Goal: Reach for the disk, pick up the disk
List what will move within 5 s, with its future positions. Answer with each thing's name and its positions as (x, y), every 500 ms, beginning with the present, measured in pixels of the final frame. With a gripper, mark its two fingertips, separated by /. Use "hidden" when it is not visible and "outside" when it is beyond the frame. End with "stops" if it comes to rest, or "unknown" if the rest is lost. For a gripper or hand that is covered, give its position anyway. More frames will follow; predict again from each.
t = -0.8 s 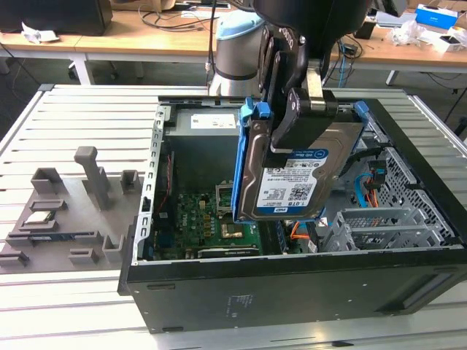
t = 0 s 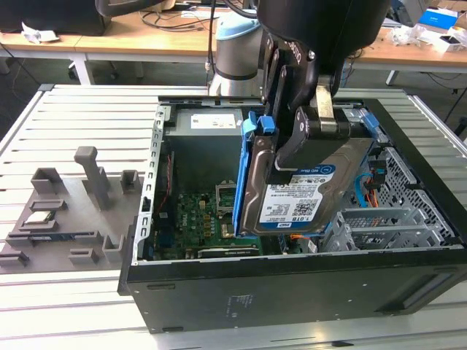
hard disk in blue caddy: (298, 182) (307, 183) (315, 184) (324, 185) (335, 183) (348, 178) (360, 173) (368, 169) (373, 165) (377, 162) (381, 159)
black Robotiq gripper: (279, 182)/(277, 168) (287, 184)/(285, 170) (296, 186)/(294, 172) (305, 187)/(302, 174) (317, 185)/(313, 171) (331, 179)/(327, 167) (344, 174)/(339, 162) (353, 169)/(348, 157) (358, 166)/(353, 154) (363, 163)/(358, 151) (367, 159)/(362, 148)

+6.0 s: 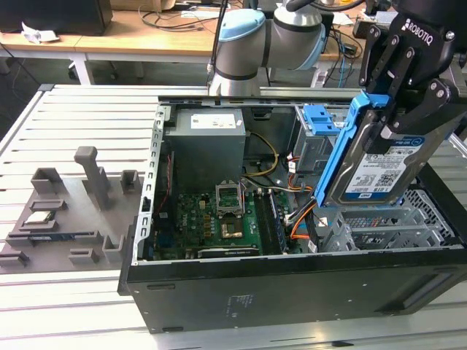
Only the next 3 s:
hard disk in blue caddy: (389, 152) (390, 152) (393, 152) (398, 152) (404, 152) (412, 158) (421, 166)
black Robotiq gripper: (376, 152)/(371, 141) (377, 152)/(372, 141) (380, 152)/(375, 141) (385, 152)/(379, 141) (391, 153)/(386, 142) (401, 158)/(395, 147) (413, 167)/(406, 155)

